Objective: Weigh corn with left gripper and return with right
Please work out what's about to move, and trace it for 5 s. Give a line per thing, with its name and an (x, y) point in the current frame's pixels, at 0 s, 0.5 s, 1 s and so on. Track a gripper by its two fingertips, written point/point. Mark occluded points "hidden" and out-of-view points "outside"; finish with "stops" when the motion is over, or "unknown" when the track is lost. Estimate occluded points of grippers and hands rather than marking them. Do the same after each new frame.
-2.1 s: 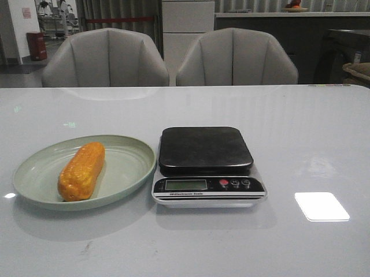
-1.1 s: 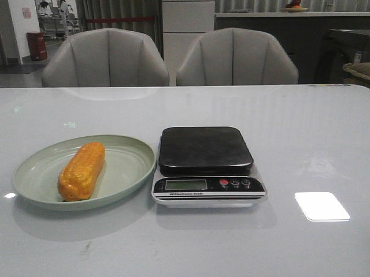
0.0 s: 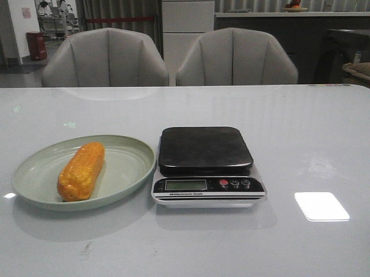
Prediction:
orange corn cob: (82, 171) (82, 171) (82, 171) (82, 171) (85, 173) (123, 132) (172, 127) (189, 139) (194, 141) stops
robot's left gripper: outside outside outside/(47, 109) (59, 166)/(102, 169) (78, 192)/(115, 194) (123, 139)/(143, 140) (175, 156)/(196, 155) (190, 156)/(218, 153) (185, 153)/(223, 148) (142, 87)/(182, 83) (6, 5)/outside

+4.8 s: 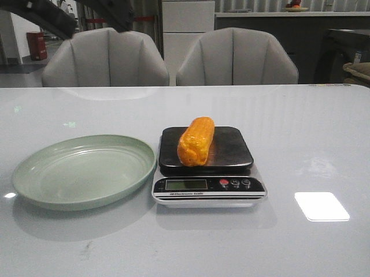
orange corn cob: (197, 141) (197, 141) (197, 141) (197, 141) (197, 141) (197, 141) (197, 141) (197, 141) (197, 141) (197, 141) (175, 136)
robot's left gripper: (83, 45)/(125, 39) outside outside stops
robot's right gripper: outside outside outside outside outside outside outside (326, 44)/outside (179, 62)/(227, 74) (171, 114)/(215, 118) (175, 157)/(210, 160)

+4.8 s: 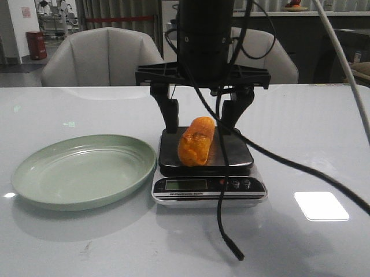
orange corn cob: (197, 141) (148, 130) (106, 136) (94, 168) (91, 170) stops
robot's right gripper: (175, 141)/(218, 143) (164, 155)/(196, 159) (78, 149)/(112, 157) (62, 177)/(104, 184) (80, 133)/(128, 133) (135, 64)/(180, 64) (268, 40)/(314, 44) outside outside outside outside

